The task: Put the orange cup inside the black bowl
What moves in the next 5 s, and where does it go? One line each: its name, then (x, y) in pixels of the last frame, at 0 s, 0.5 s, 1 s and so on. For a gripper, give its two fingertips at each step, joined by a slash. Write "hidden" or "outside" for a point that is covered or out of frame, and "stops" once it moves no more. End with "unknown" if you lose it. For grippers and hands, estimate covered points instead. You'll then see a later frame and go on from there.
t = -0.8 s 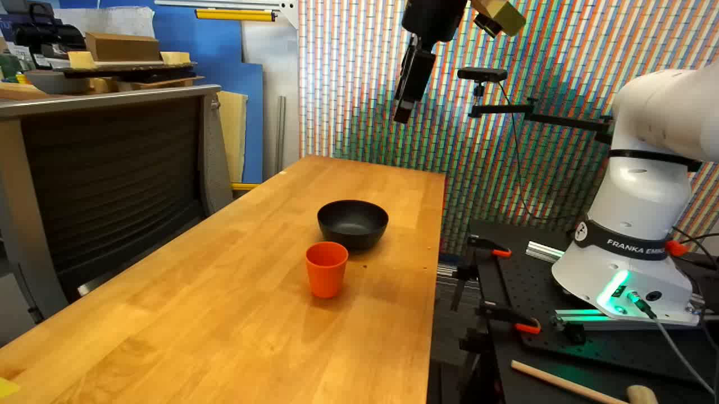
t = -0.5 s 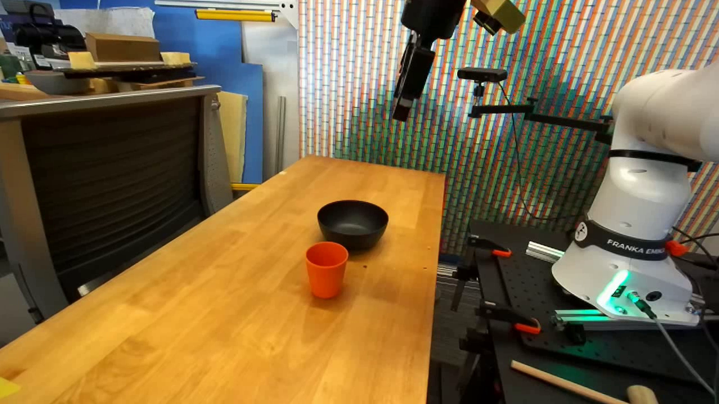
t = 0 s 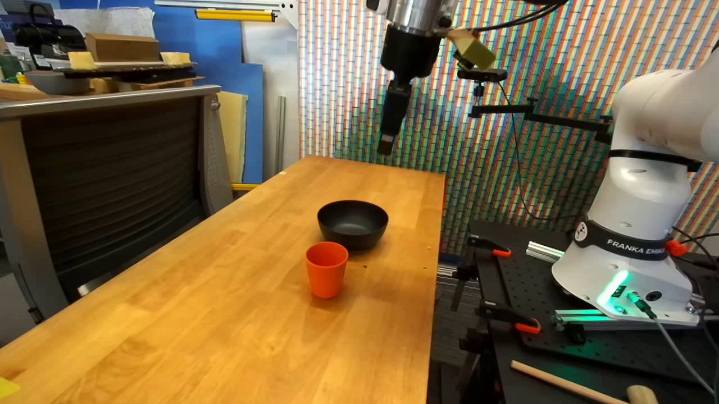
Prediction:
orange cup: (327, 269) (327, 269) (326, 270) (325, 271) (317, 261) (313, 210) (340, 185) (351, 206) (346, 222) (350, 224) (352, 224)
gripper: (388, 131)/(383, 153) (355, 193)/(343, 217) (342, 232)/(327, 257) (335, 258)/(326, 269) (328, 261)/(327, 262) (317, 200)/(316, 201) (347, 159)/(346, 160) (364, 203)/(363, 204) (359, 214)/(350, 220) (358, 206)/(337, 224) (356, 182)/(341, 204)

